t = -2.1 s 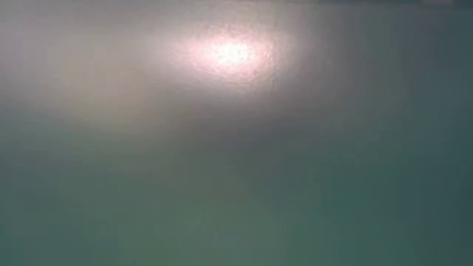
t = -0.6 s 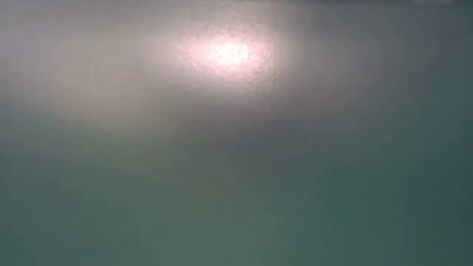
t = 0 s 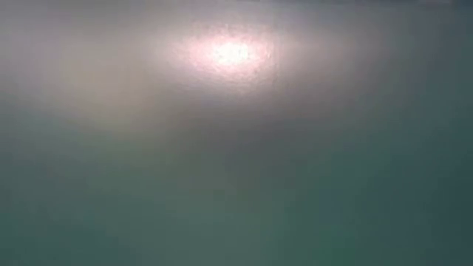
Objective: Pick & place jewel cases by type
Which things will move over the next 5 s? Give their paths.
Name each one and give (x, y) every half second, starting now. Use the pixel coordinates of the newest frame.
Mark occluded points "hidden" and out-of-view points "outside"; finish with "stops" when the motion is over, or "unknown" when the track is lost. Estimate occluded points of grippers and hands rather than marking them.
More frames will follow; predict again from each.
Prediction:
blue jewel case: hidden (262, 28) (229, 62) (186, 116) (164, 174) (185, 175) (190, 207) (181, 253) stops

